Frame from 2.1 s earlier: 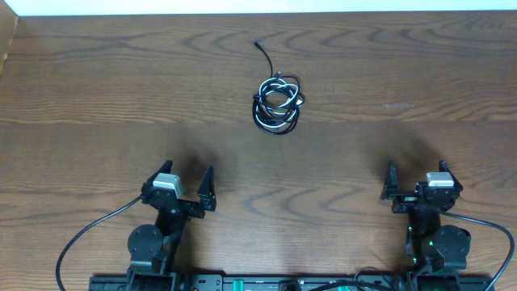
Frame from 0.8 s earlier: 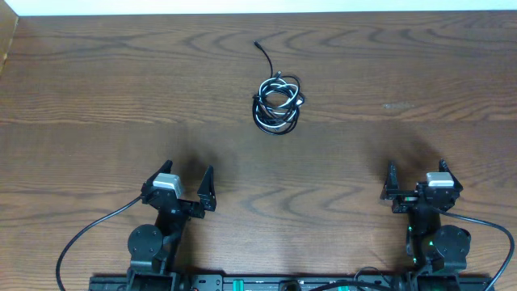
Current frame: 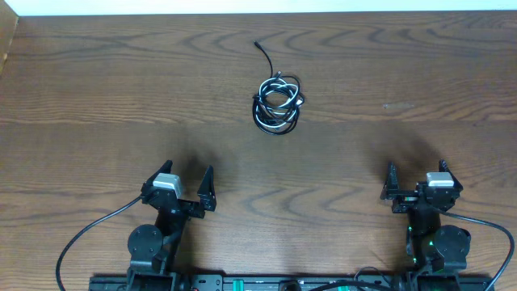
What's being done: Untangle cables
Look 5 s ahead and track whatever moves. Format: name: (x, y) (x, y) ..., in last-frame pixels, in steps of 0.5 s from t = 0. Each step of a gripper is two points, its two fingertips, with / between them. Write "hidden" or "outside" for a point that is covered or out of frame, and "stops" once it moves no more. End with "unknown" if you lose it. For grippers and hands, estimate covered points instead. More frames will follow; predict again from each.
robot's left gripper: (172, 162)/(211, 168) (172, 162)/(211, 168) (172, 162)/(211, 168) (172, 162)/(211, 168) (172, 162)/(211, 168) (172, 162)/(211, 168) (172, 162)/(211, 168) (172, 161)/(210, 167) (169, 158)/(209, 166) (157, 153)/(203, 164) (161, 138)/(207, 143)

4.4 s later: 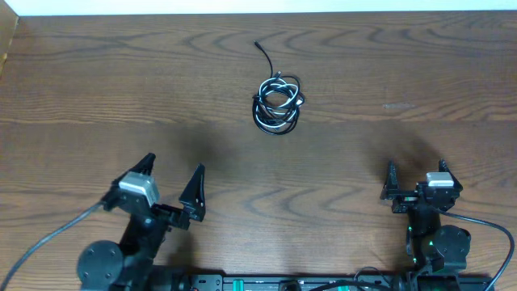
coiled black cable: (277, 103) (277, 103) (277, 103) (277, 103) (277, 103) (277, 103) (277, 103) (277, 103) (277, 103) (277, 111) (276, 127)
coiled white cable: (279, 102) (279, 102) (279, 102) (279, 102) (279, 102) (279, 102) (279, 102) (279, 102) (279, 103) (278, 110) (277, 126)
robot's left gripper: (156, 153)/(202, 164) (156, 139)/(204, 147) (208, 132)/(224, 132) (237, 107)/(251, 102) (252, 117)/(277, 107) (263, 141)/(273, 140) (250, 144)/(268, 144) (246, 91)/(273, 86) (251, 103)/(277, 96) (254, 124)/(280, 120) (253, 143)/(277, 145)

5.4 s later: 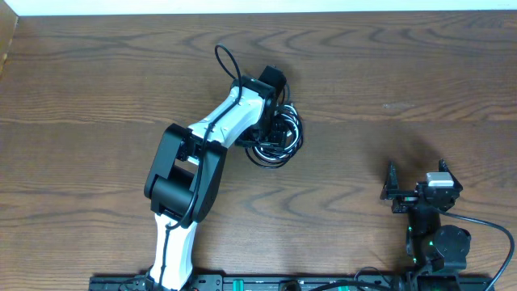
coiled black cable: (275, 134) (275, 134) (279, 141) (282, 148) (284, 156) (280, 161) (265, 152) (263, 150) (275, 154) (284, 161) (286, 168)
coiled white cable: (278, 133) (278, 134) (282, 141) (286, 148) (288, 156) (284, 161) (270, 151) (267, 150) (280, 154) (291, 161) (293, 167)
robot's left gripper: (251, 145)/(279, 149) (250, 140)/(284, 143) (261, 139)/(279, 140) (270, 144)/(272, 144) (268, 161)/(271, 161) (264, 144)/(272, 145) (250, 134)/(271, 135) (236, 142)/(256, 143) (250, 159)/(253, 159) (278, 168)/(279, 168) (274, 164)/(288, 175)
robot's right gripper: (390, 162)/(437, 162) (390, 162)/(437, 162) (390, 162)/(437, 162) (390, 162)/(437, 162) (390, 162)/(437, 162) (393, 160)/(440, 159) (379, 164)/(424, 159) (381, 154)/(425, 148) (350, 153)/(380, 148) (343, 155)/(361, 158) (325, 164)/(340, 168)

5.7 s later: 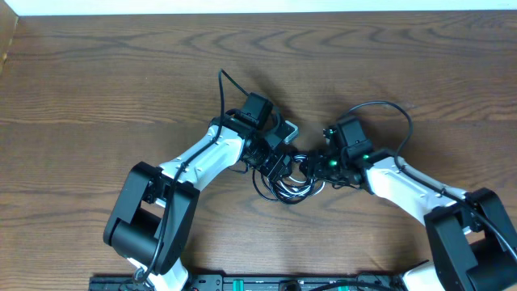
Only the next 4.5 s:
coiled black cable: (289, 178) (285, 170) (281, 163) (274, 161) (262, 169) stops
coiled white cable: (296, 175) (290, 169) (284, 162) (275, 162) (263, 172) stops
robot's left gripper: (274, 161)/(290, 174) (272, 158)/(289, 172) (260, 137)/(282, 145) (246, 135)/(267, 140) (238, 134)/(260, 138) (235, 135)/(260, 139) (234, 129)/(264, 133) (248, 131)/(250, 132) stops
robot's right gripper: (301, 167)/(317, 172) (295, 156)/(304, 158) (300, 158)/(300, 158) (291, 165)/(291, 165) (267, 181)/(283, 186) (283, 164)/(311, 170) (310, 146)/(342, 159) (317, 135)/(348, 150) (317, 134)/(348, 149) (341, 144)/(341, 144)

